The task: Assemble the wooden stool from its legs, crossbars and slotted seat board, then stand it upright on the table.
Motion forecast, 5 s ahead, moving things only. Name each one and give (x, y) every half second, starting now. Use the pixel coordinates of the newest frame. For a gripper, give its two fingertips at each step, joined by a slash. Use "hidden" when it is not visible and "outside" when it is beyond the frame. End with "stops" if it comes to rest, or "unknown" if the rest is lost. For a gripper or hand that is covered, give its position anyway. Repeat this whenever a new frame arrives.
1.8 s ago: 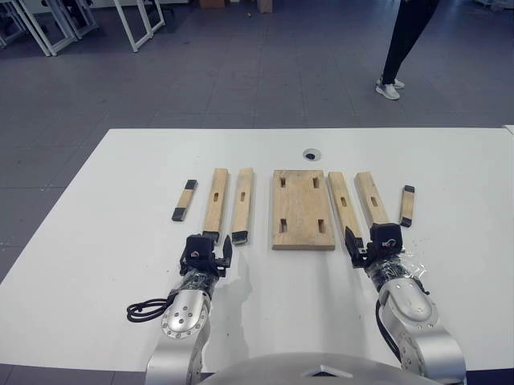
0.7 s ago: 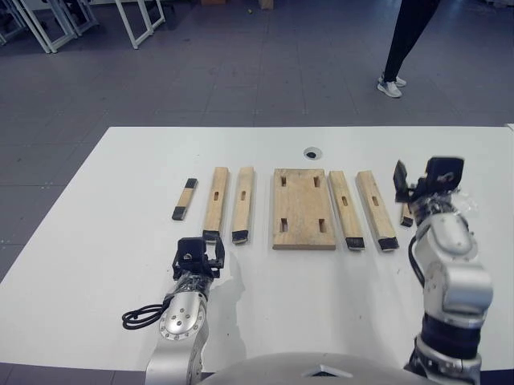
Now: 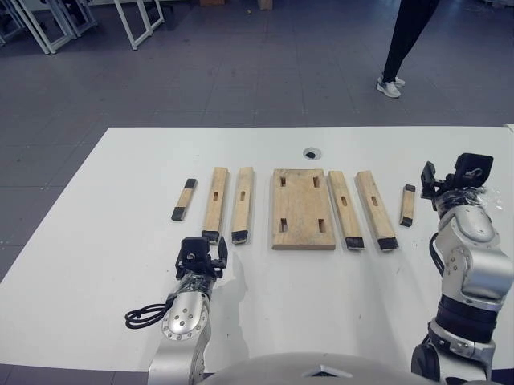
short wooden crossbar with black ends: (407, 205) (407, 205) (407, 205) (410, 205) (326, 158) (284, 158) (268, 164) (268, 164) (223, 151) (200, 162) (204, 174)
left gripper: (186, 238)/(222, 236) (186, 238)/(222, 235) (186, 237)/(222, 235) (184, 236)/(221, 233) (249, 147)/(261, 146) (261, 137)/(268, 136) (260, 142)/(267, 142) (261, 144)/(268, 144) (213, 133)/(221, 133) (188, 145)/(198, 147) (193, 158)/(204, 161)
right gripper: (428, 161)/(467, 160) (414, 189)/(445, 188) (399, 217)/(424, 216) (404, 218)/(418, 217) (330, 179)/(343, 172) (292, 180)/(305, 172) (279, 187)/(292, 178) (274, 192)/(292, 180) (284, 215)/(312, 198) (293, 229)/(324, 209) (292, 229)/(323, 208)

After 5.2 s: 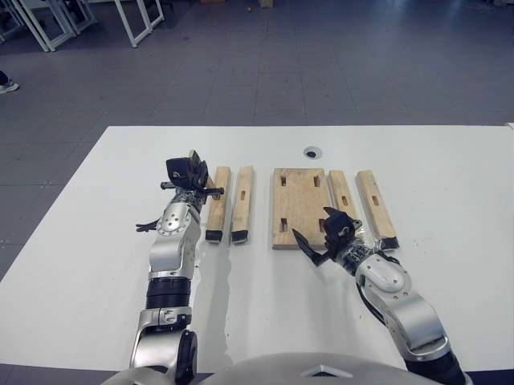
short wooden crossbar with black ends: (205, 174) (206, 175) (202, 179) (200, 183) (201, 186) (202, 188) (202, 188) (202, 188) (207, 188) (204, 188) (202, 188)
slotted wooden leg with black tip: (218, 204) (217, 204) (214, 206) (214, 208) (214, 211) stops
left gripper: (194, 157)/(205, 160) (195, 158)/(207, 160) (193, 164)/(204, 166) (188, 163)/(202, 165) (175, 142)/(201, 142) (162, 122)/(199, 119) (154, 91)/(191, 83) (170, 128)/(199, 120) (178, 185)/(216, 182) (195, 236)/(230, 239) (195, 226)/(220, 227)
right gripper: (292, 229)/(323, 208) (292, 229)/(323, 208) (292, 229)/(323, 208) (292, 229)/(323, 208) (293, 228)/(324, 207) (293, 228)/(324, 207) (293, 228)/(324, 207) (293, 224)/(324, 204) (297, 227)/(329, 208) (301, 227)/(334, 209) (310, 205)/(345, 193)

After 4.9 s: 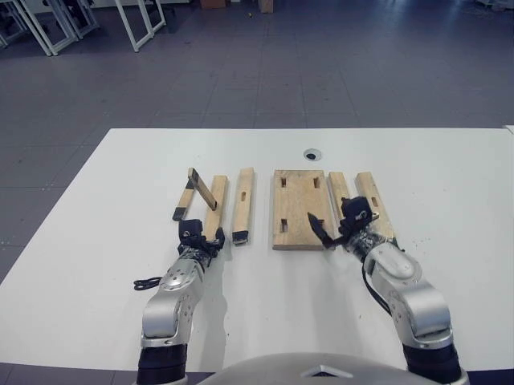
short wooden crossbar with black ends: (202, 188) (198, 188) (231, 161) (263, 135) (291, 115) (313, 103) (334, 92) (342, 98) (330, 131) (317, 164) (307, 185)
slotted wooden leg with black tip: (215, 214) (211, 212) (259, 185) (308, 158) (342, 138) (355, 128) (367, 118) (371, 123) (361, 153) (351, 183) (343, 202)
wooden seat board with four slots: (302, 209) (302, 209) (302, 209) (302, 209) (302, 209) (302, 209) (302, 209) (297, 217) (283, 238) (269, 260) (263, 270)
left gripper: (194, 226)/(221, 227) (200, 227)/(217, 227) (233, 213)/(248, 216) (266, 200)/(280, 205) (285, 195)/(297, 203) (284, 202)/(294, 213) (283, 210)/(290, 223) (274, 219)/(279, 235) (254, 233)/(259, 248) (234, 246)/(239, 261) (224, 252)/(230, 269)
right gripper: (308, 213)/(342, 198) (320, 176)/(357, 171) (316, 164)/(336, 164) (312, 152)/(316, 157) (315, 141)/(311, 147) (328, 129)/(330, 135) (341, 118)/(349, 122) (345, 124)/(357, 126) (336, 156)/(348, 155) (326, 188)/(339, 183) (317, 210)/(331, 201)

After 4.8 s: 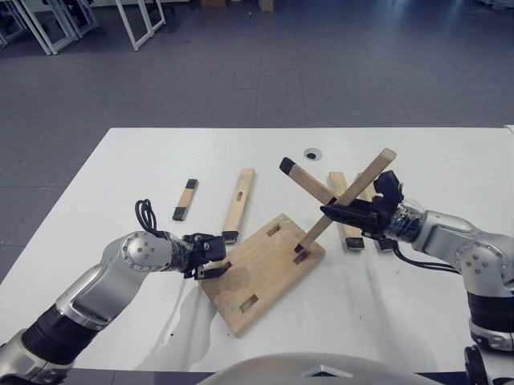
short wooden crossbar with black ends: (310, 184) (303, 188) (290, 190) (291, 180) (296, 174) (298, 172) (298, 172) (298, 172) (296, 173) stops
slotted wooden leg with black tip: (345, 201) (340, 203) (327, 200) (327, 186) (331, 181) stops
wooden seat board with four slots: (261, 273) (265, 265) (268, 257) (272, 250) (272, 246) (271, 244) (271, 244) (271, 244) (271, 244) (271, 244) (277, 245)
slotted wooden leg with black tip: (376, 210) (376, 210) (376, 210) (376, 210) (376, 210) (376, 210) (376, 210) (376, 210) (376, 210) (376, 210) (362, 191)
left gripper: (222, 253)/(227, 269) (228, 251)/(233, 268) (233, 247)/(239, 264) (237, 242)/(245, 259) (249, 249)/(258, 266) (257, 254)/(266, 271) (256, 254)/(266, 271) (246, 248)/(258, 265) (221, 234)/(238, 249) (196, 219)/(219, 233) (194, 205)/(217, 219)
right gripper: (320, 208)/(334, 201) (313, 213)/(328, 201) (302, 213)/(315, 197) (304, 199)/(316, 186) (312, 199)/(324, 183) (347, 149)/(362, 136) (393, 71)/(412, 65) outside outside outside (363, 216)/(388, 211)

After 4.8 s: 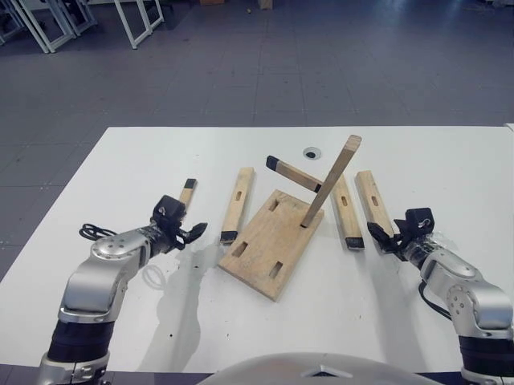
short wooden crossbar with black ends: (295, 174) (294, 175) (293, 177) (292, 178) (292, 178) (292, 178) (291, 181) (286, 196) stops
slotted wooden leg with black tip: (331, 181) (329, 175) (327, 169) (326, 164) (326, 164) (326, 164) (324, 166) (316, 174) stops
wooden seat board with four slots: (271, 244) (286, 246) (300, 248) (312, 249) (312, 249) (312, 249) (312, 252) (315, 263) stops
slotted wooden leg with black tip: (376, 210) (342, 163) (308, 115) (271, 90) (228, 144) (219, 153) (215, 179) (225, 196) (233, 211) (239, 214) (246, 209)
left gripper: (181, 210)/(207, 224) (213, 197)/(232, 212) (245, 184)/(258, 200) (273, 172)/(279, 187) (279, 163)/(277, 170) (261, 157)/(258, 161) (244, 184)/(252, 191) (250, 200)/(260, 211) (256, 214)/(266, 225) (259, 217)/(270, 228) (262, 213)/(274, 226)
right gripper: (368, 223)/(394, 220) (357, 204)/(379, 198) (345, 186)/(364, 176) (329, 179)/(344, 166) (301, 214)/(310, 193) (318, 230)/(319, 205) (337, 257)/(354, 235) (344, 259)/(355, 237) stops

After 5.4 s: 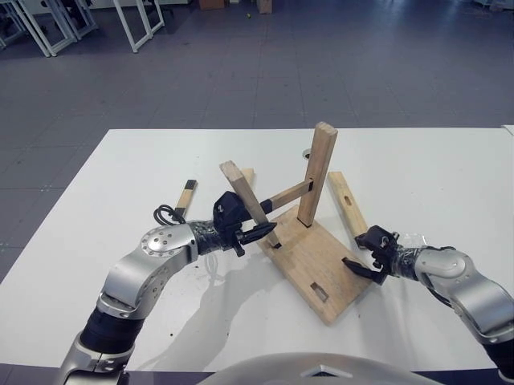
short wooden crossbar with black ends: (287, 196) (288, 192) (290, 191) (282, 193) (285, 186) (288, 182) stops
wooden seat board with four slots: (316, 264) (314, 259) (314, 258) (304, 261) (299, 255) stops
slotted wooden leg with black tip: (251, 205) (254, 201) (255, 198) (246, 197) (249, 184) (252, 177) stops
left gripper: (263, 210)/(277, 224) (263, 206)/(278, 221) (263, 204)/(279, 218) (257, 201)/(270, 218) (256, 202)/(265, 221) (221, 164)/(236, 186) (182, 69)/(213, 80) (212, 36)/(248, 25) (225, 97)/(256, 86) (188, 162)/(217, 155) (159, 213)/(186, 211)
right gripper: (342, 259)/(355, 237) (341, 225)/(361, 203) (361, 160)/(378, 156) (318, 194)/(328, 183) (318, 241)/(324, 227) (316, 267)/(321, 253) (311, 266)/(318, 253) (306, 269)/(314, 257) (305, 267)/(313, 254) (301, 248)/(314, 236) (299, 233)/(315, 221)

